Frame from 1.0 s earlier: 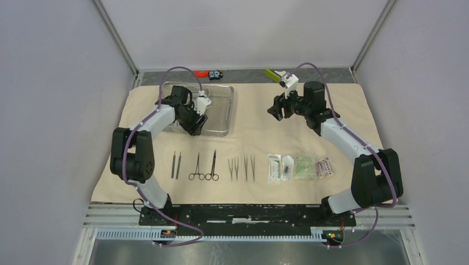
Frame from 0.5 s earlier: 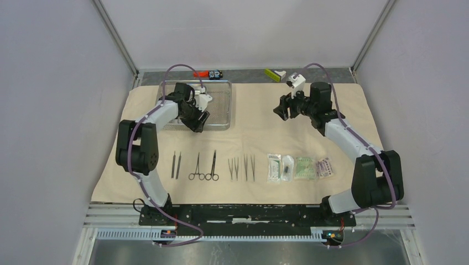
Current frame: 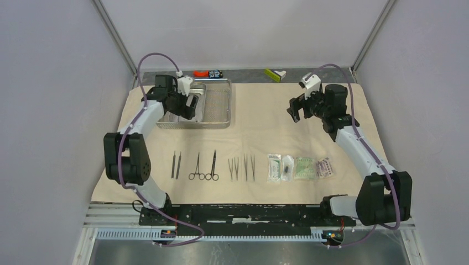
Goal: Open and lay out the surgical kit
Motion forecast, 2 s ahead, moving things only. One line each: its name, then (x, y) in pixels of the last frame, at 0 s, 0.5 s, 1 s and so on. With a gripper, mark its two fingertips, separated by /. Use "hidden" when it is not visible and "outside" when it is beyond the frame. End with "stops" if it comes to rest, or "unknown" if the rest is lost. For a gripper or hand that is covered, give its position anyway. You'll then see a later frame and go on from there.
robot's left gripper: (178, 108)/(194, 115) (161, 96)/(180, 98) (154, 99)/(175, 102) stops
robot's right gripper: (288, 109)/(304, 98) (308, 101)/(330, 93) (312, 109)/(336, 101) (310, 108)/(334, 100) (309, 109)/(332, 100)

